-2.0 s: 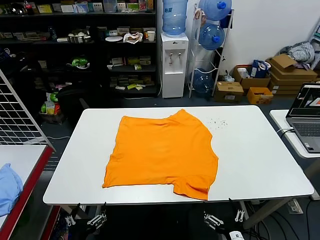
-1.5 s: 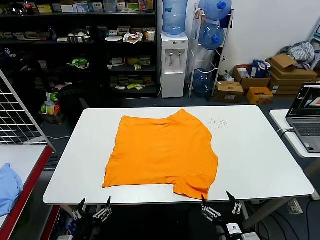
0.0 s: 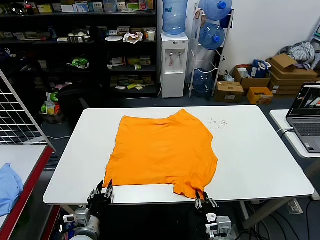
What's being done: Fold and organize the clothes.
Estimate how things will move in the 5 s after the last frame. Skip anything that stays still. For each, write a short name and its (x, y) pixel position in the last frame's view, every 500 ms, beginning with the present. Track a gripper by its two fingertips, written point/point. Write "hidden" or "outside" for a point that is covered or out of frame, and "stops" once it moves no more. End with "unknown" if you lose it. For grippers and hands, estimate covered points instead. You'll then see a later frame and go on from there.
orange T-shirt: (164, 152) (165, 154) (168, 161) (169, 159) (169, 151) stops
robot's left gripper: (104, 182)/(113, 181) (108, 182)/(109, 182) (109, 186)/(110, 186) (110, 175)/(111, 175) (111, 158)/(112, 158) (108, 151)/(117, 150) (102, 164)/(120, 163) (104, 171)/(122, 170) (104, 171)/(121, 170) (110, 170)/(121, 170) (114, 169)/(115, 169)
robot's right gripper: (200, 187)/(196, 187) (206, 187)/(204, 187) (215, 192)/(213, 192) (213, 171)/(212, 170) (206, 152)/(204, 152) (209, 140)/(197, 140) (222, 153)/(203, 155) (226, 167)/(207, 169) (224, 169)/(209, 170) (219, 171)/(215, 171) (220, 170)/(219, 170)

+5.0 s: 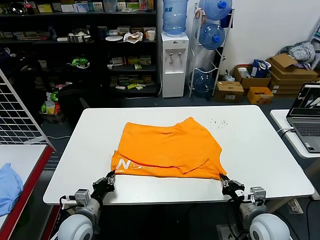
orange T-shirt: (170, 151) (171, 160) (171, 167) (171, 169) (171, 169) (171, 169) (171, 169) (171, 169) (171, 168) (171, 168) (171, 172)
robot's left gripper: (114, 169)/(115, 169) (110, 177)/(111, 177) (110, 191)/(112, 191) (102, 176)/(115, 176) (106, 150)/(123, 148) (114, 140)/(129, 138) (117, 138)/(132, 137) (122, 138)/(131, 138) (127, 138)/(128, 138) (124, 137)/(125, 137) (123, 143)/(124, 143)
robot's right gripper: (220, 170)/(219, 170) (230, 179)/(228, 179) (236, 184)/(232, 183) (240, 157)/(222, 157) (226, 127)/(208, 126) (206, 124)/(190, 123) (197, 127)/(182, 126) (192, 129)/(186, 129) (190, 127)/(189, 127) (196, 127)/(194, 127) (208, 137)/(206, 137)

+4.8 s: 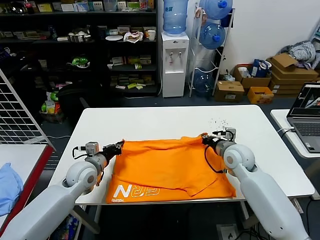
orange T-shirt: (171, 170) (171, 176) (171, 180) (171, 180) (171, 180) (171, 180) (171, 180) (166, 179) (141, 177) (115, 174) (95, 172)
robot's left gripper: (123, 140)/(124, 140) (123, 151)/(124, 151) (121, 162)/(127, 163) (113, 167)/(129, 168) (111, 173)/(128, 174) (112, 177)/(128, 177) (119, 179)/(125, 179) (121, 177)/(122, 177) (102, 168)/(103, 168) (68, 159)/(69, 159) (46, 154)/(47, 154)
robot's right gripper: (203, 132)/(202, 132) (212, 147)/(210, 147) (219, 158)/(210, 159) (228, 162)/(208, 164) (229, 164)/(209, 165) (230, 164)/(210, 165) (231, 164)/(211, 165) (230, 163)/(210, 163) (224, 158)/(204, 158) (218, 155)/(200, 156) (219, 155)/(200, 156)

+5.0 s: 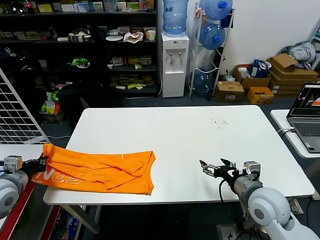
orange T-shirt: (95, 172) (108, 173) (115, 173) (122, 173) stops
robot's left gripper: (46, 154)/(47, 154) (78, 162)/(79, 162) (119, 161)/(120, 161) (133, 157)/(134, 156) (127, 158)/(136, 155) (104, 158)/(121, 156) (94, 162)/(109, 162) (94, 166)/(109, 167) (99, 168)/(108, 168) (104, 169)/(106, 169) (106, 161)/(107, 161)
robot's right gripper: (219, 155)/(200, 156) (221, 159)/(202, 160) (224, 164)/(204, 164) (223, 164)/(204, 164) (223, 165)/(204, 164) (223, 165)/(203, 165) (223, 166)/(204, 165) (223, 166)/(204, 166) (224, 166)/(204, 166) (224, 166)/(204, 165) (223, 164)/(204, 163)

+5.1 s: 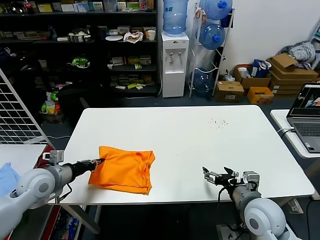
orange T-shirt: (122, 170) (105, 165) (80, 161) (75, 160) (104, 158) (159, 154) (178, 152) (183, 154) stops
robot's left gripper: (104, 159)/(105, 159) (91, 151)/(92, 151) (67, 146)/(68, 146) (55, 143)/(57, 143) (104, 146)/(105, 145) (177, 143)/(178, 142) (197, 141)/(199, 140) (195, 139)/(203, 138) (144, 133)/(160, 133) (100, 155)/(119, 158) (88, 174)/(109, 177)
robot's right gripper: (222, 163)/(203, 163) (224, 150)/(204, 151) (229, 140)/(208, 142) (231, 139)/(209, 142) (236, 145)/(214, 147) (249, 151)/(226, 151) (255, 150)/(230, 149) (253, 147)/(229, 148) (251, 148)/(228, 150) (254, 155)/(231, 157) (261, 162)/(236, 164)

